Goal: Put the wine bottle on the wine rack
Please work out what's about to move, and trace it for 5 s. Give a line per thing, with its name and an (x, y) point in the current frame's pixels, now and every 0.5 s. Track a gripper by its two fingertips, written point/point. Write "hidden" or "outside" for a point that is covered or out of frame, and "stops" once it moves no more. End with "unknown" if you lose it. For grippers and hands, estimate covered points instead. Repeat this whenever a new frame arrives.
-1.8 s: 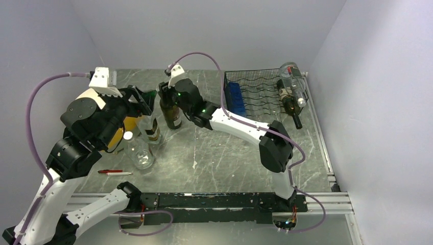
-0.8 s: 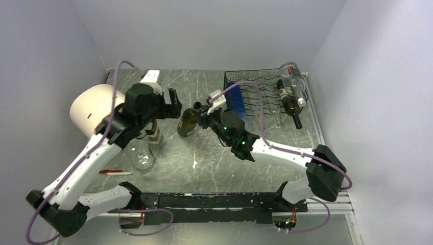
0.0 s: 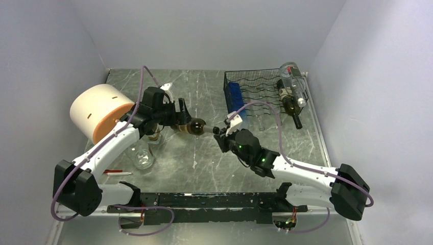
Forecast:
brown wine bottle with white label: (191, 127) (187, 134) (182, 139) (181, 140) (181, 140) (185, 139) (190, 135) (199, 119) (227, 86) (270, 79) (274, 86)
robot's left gripper: (176, 120)/(191, 119) (176, 121)/(191, 120) (176, 124)/(189, 124) (176, 128)/(188, 127) (176, 129)/(188, 128) (176, 126)/(188, 125) (174, 121)/(186, 121) (171, 111)/(183, 112) (164, 101)/(178, 104) stops
robot's right gripper: (214, 135)/(215, 134) (220, 140)/(220, 140) (207, 149)/(217, 142) (205, 158)/(212, 150) (204, 158)/(208, 152) (205, 157)/(209, 153) (210, 152)/(214, 148) (215, 141)/(219, 138) (234, 116)/(239, 114) (270, 108)/(276, 108) (274, 113)/(280, 113)

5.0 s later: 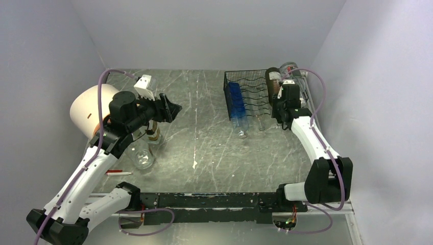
clear square bottle with gold cap: (150, 127) (150, 127) (150, 127) (150, 127) (150, 127) (150, 127) (148, 127) (148, 127) (168, 129) (190, 126) (205, 125)
robot's left gripper: (167, 103)/(180, 106) (167, 104)/(180, 108) (166, 100)/(180, 104) (151, 85)/(170, 90) (120, 80)/(144, 85) (103, 80)/(131, 83) (105, 80)/(132, 83) (105, 80)/(132, 83) (118, 85)/(143, 88) (162, 107)/(179, 116) (191, 125)/(201, 139)
robot's right gripper: (275, 112)/(280, 112) (275, 109)/(280, 109) (275, 101)/(289, 101) (260, 91)/(273, 91) (188, 110)/(199, 103) (143, 112)/(156, 103) (134, 116)/(144, 108) (137, 110)/(141, 107) (155, 113)/(160, 110) (186, 106)/(192, 103) (200, 106)/(206, 104)

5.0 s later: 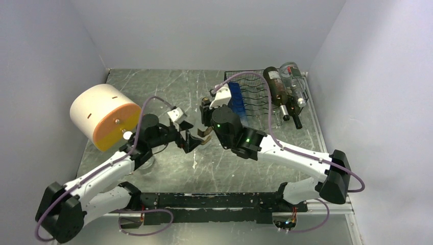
clear square bottle with gold cap: (206, 125) (210, 125) (210, 127) (210, 125) (208, 121) (212, 114) (218, 105) (217, 105) (216, 103) (233, 97) (252, 92)
robot's left gripper: (193, 126)/(203, 141) (200, 122)/(212, 136) (206, 125)/(215, 136) (206, 121)/(213, 134) (201, 111)/(205, 125) (219, 99)/(218, 111) (227, 99)/(226, 108) (225, 101)/(224, 109) (222, 98)/(220, 111) (220, 93)/(220, 107) (214, 71)/(221, 89)
robot's right gripper: (201, 106)/(207, 104) (207, 104)/(213, 104) (212, 109)/(218, 108) (222, 112)/(236, 110) (232, 124)/(246, 120) (230, 134)/(246, 130) (228, 135)/(242, 132) (223, 135)/(234, 133) (223, 136)/(230, 134) (233, 122)/(240, 121) (253, 106)/(260, 106)

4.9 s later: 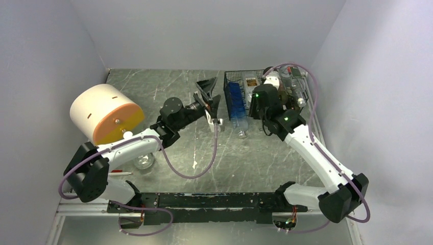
clear square bottle with gold cap: (252, 91) (252, 94) (253, 95) (255, 96) (254, 91) (253, 85) stops
robot's left gripper: (218, 79)/(221, 95) (193, 46)/(215, 62) (197, 46)/(219, 61) (202, 50)/(223, 65) (203, 51)/(223, 66) (203, 50)/(224, 65) (204, 49)/(225, 64) (192, 67)/(213, 78) (161, 86)/(184, 92) (117, 90)/(143, 91) (100, 95)/(127, 94)
robot's right gripper: (251, 108)/(258, 108) (255, 100)/(261, 101) (255, 116)/(261, 117) (253, 126)/(259, 126) (250, 118)/(256, 119) (250, 111)/(255, 112) (245, 103)/(260, 105) (246, 99)/(262, 100) (198, 127)/(210, 120) (145, 140)/(158, 129) (123, 143)/(134, 131)

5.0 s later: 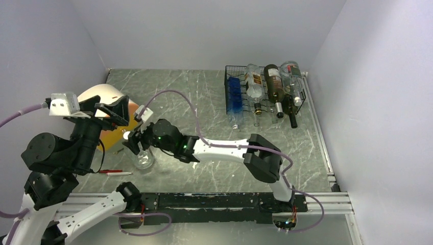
clear round bottle with white cap: (139, 153) (140, 154) (169, 148) (174, 145) (176, 144) (176, 144) (181, 145) (190, 149) (192, 147) (194, 145) (193, 142)
robot's left gripper: (100, 95)/(127, 94) (102, 97)/(129, 98) (118, 96)/(144, 100) (127, 95)/(152, 98) (121, 95)/(146, 99) (127, 94)/(152, 98) (143, 95)/(167, 99) (167, 115)/(186, 117) (170, 132)/(187, 130) (177, 136)/(192, 135) (179, 137)/(193, 136)
robot's right gripper: (123, 143)/(134, 131) (128, 141)/(133, 135) (159, 134)/(165, 129) (165, 131)/(174, 124) (165, 125)/(173, 121) (167, 130)/(177, 124) (178, 130)/(185, 127) (201, 146)/(207, 143) (206, 163)/(212, 160) (213, 171)/(218, 168) (213, 173)/(218, 169)

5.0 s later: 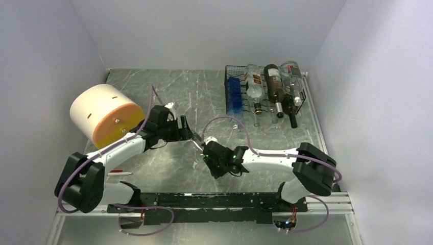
clear round bottle with white cap: (194, 142) (192, 140) (193, 139) (201, 135) (208, 116) (238, 78) stops
robot's left gripper: (179, 137)/(193, 136) (180, 136)/(193, 135) (180, 135)/(193, 134) (174, 128)/(190, 127) (164, 118)/(181, 117) (159, 118)/(177, 117) (158, 119)/(175, 118) (162, 122)/(180, 122) (164, 123)/(181, 123) (160, 115)/(178, 117) (144, 113)/(163, 116)
robot's right gripper: (213, 173)/(218, 169) (206, 167)/(214, 162) (207, 164)/(212, 161) (215, 161)/(220, 158) (216, 144)/(222, 141) (235, 102)/(242, 102) (235, 103)/(242, 104) (234, 97)/(240, 98) (230, 93)/(241, 95) (235, 85)/(251, 88) (262, 118)/(279, 125)

